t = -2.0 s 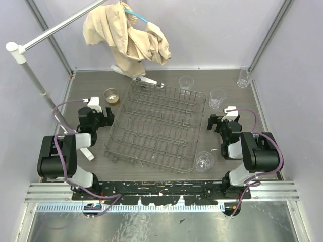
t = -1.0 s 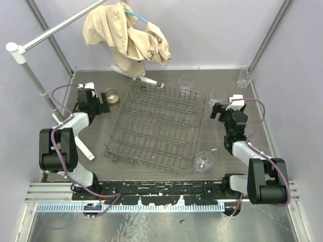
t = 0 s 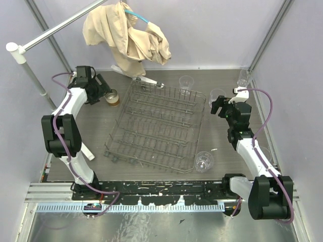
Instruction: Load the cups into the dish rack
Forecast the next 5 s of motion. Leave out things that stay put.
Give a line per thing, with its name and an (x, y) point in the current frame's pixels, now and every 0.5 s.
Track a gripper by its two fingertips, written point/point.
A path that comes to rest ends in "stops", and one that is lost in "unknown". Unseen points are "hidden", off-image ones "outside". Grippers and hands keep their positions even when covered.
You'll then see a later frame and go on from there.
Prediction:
cream and brown metal cup: (112, 97) (112, 97) (112, 97) (112, 96) (111, 84) (132, 83) (158, 81) (171, 80) (173, 79) (174, 81) (175, 83)
robot's left gripper: (100, 100)/(111, 91) (102, 103)/(110, 97) (106, 100)/(106, 100) (105, 98)/(105, 98) (101, 84)/(101, 84) (125, 88)/(125, 88) (156, 86)/(156, 86) (165, 86)/(165, 86) (167, 86)/(167, 86) (167, 88)/(167, 84) (149, 91)/(149, 87)
robot's right gripper: (213, 102)/(228, 104) (214, 100)/(228, 102) (214, 100)/(228, 102) (211, 100)/(224, 101) (202, 95)/(216, 96) (185, 91)/(194, 93) (181, 81)/(180, 89) (182, 77)/(178, 86) (181, 77)/(177, 84) (179, 78)/(177, 85) (179, 81)/(181, 88)

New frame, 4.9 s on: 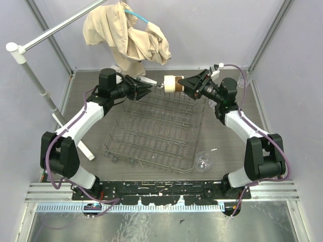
cream and brown metal cup: (175, 84) (177, 83) (179, 91) (181, 99) (180, 100) (178, 101) stops
robot's left gripper: (151, 90)/(152, 86) (141, 81)/(144, 77) (132, 65)/(144, 61) (119, 65)/(134, 61) (118, 68)/(133, 65) (116, 70)/(132, 66) (116, 71)/(132, 68) (116, 70)/(132, 66) (117, 70)/(133, 67) (118, 75)/(133, 69) (119, 79)/(132, 72)
robot's right gripper: (179, 81)/(180, 88) (182, 80)/(191, 83) (188, 89)/(199, 91) (179, 95)/(191, 94) (176, 95)/(188, 92) (175, 99)/(186, 96) (173, 100)/(185, 96) (172, 100)/(185, 96) (172, 97)/(187, 93) (192, 84)/(205, 84) (205, 91)/(215, 91)

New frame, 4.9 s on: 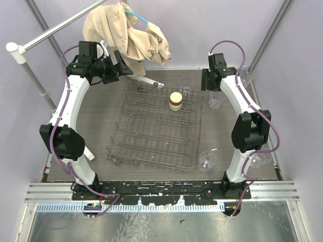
clear plastic cup: (217, 98) (217, 98) (217, 98) (219, 102) (224, 88) (190, 85) (164, 82) (156, 79) (154, 78) (154, 78) (153, 80)
robot's left gripper: (119, 79)/(132, 73) (119, 78)/(132, 72) (120, 79)/(132, 73) (121, 81)/(133, 74) (129, 91)/(139, 82) (145, 91)/(148, 78) (150, 86)/(151, 71) (150, 85)/(150, 70) (151, 85)/(150, 71) (150, 83)/(151, 73) (147, 85)/(152, 76)
robot's right gripper: (204, 90)/(215, 90) (208, 97)/(216, 98) (210, 99)/(216, 99) (214, 100)/(214, 100) (219, 85)/(219, 85) (191, 76)/(191, 76) (164, 76)/(165, 77) (162, 74)/(162, 74) (158, 74)/(158, 74) (158, 73)/(159, 75) (181, 76)/(187, 81)

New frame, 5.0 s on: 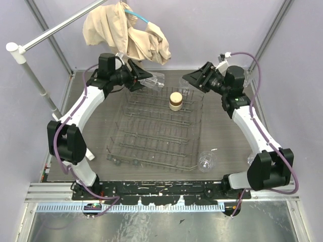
clear plastic cup: (152, 81) (157, 90) (154, 91) (155, 93) (157, 95) (158, 96) stops
robot's left gripper: (146, 84)/(152, 76) (148, 91)/(158, 87) (147, 90)/(158, 89) (150, 93)/(161, 93) (151, 96)/(162, 96) (153, 96)/(164, 97) (154, 97)/(165, 97) (153, 96)/(164, 97) (150, 97)/(164, 99) (149, 88)/(165, 89) (144, 84)/(162, 84)
robot's right gripper: (183, 77)/(189, 82) (192, 84)/(202, 87) (194, 86)/(206, 87) (195, 86)/(207, 88) (196, 87)/(208, 88) (196, 87)/(208, 88) (196, 87)/(208, 88) (197, 87)/(209, 89) (196, 85)/(208, 87) (196, 78)/(208, 81) (194, 72)/(204, 75)

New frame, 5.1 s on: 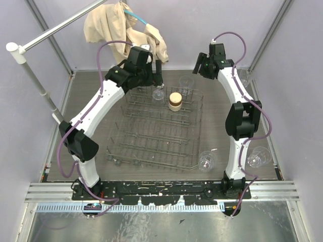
cream and brown metal cup: (176, 101) (176, 101) (176, 101) (176, 102) (177, 102) (180, 105) stops
clear plastic cup: (159, 98) (159, 98) (159, 98) (159, 98) (160, 98) (164, 99) stops
clear plastic cup: (186, 85) (186, 85) (186, 85) (188, 85) (191, 86) (199, 80) (191, 77) (184, 75) (182, 74) (177, 73) (175, 73)
robot's left gripper: (144, 81)/(162, 81) (142, 79)/(159, 77) (140, 75)/(156, 74) (138, 74)/(154, 71) (141, 73)/(156, 69) (146, 83)/(160, 77) (155, 89)/(165, 79) (164, 86)/(167, 72) (167, 80)/(167, 64) stops
robot's right gripper: (193, 72)/(204, 76) (190, 76)/(199, 79) (188, 79)/(197, 82) (191, 85)/(193, 85) (198, 86)/(198, 86) (212, 71)/(213, 71) (198, 81)/(199, 81) (192, 78)/(192, 78) (189, 78)/(189, 78) (185, 77)/(185, 77) (183, 76)/(183, 76)

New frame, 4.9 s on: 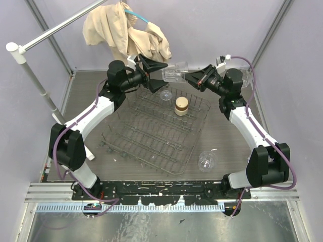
clear plastic cup: (175, 73) (173, 73) (173, 73) (164, 79) (151, 84) (145, 88) (141, 88) (140, 89) (142, 88) (142, 91) (143, 92)
robot's left gripper: (168, 81)/(167, 65) (169, 80)/(168, 64) (169, 79)/(168, 67) (157, 86)/(160, 75) (141, 84)/(150, 76) (135, 87)/(145, 80) (132, 85)/(142, 80) (131, 86)/(142, 82) (133, 82)/(145, 81) (135, 86)/(147, 87) (137, 87)/(148, 88)
robot's right gripper: (183, 76)/(183, 76) (179, 77)/(179, 77) (179, 75)/(180, 78) (196, 86)/(201, 92) (210, 105)/(218, 108) (209, 110)/(217, 113) (208, 112)/(211, 113) (207, 108)/(208, 108) (206, 106)/(207, 106) stops

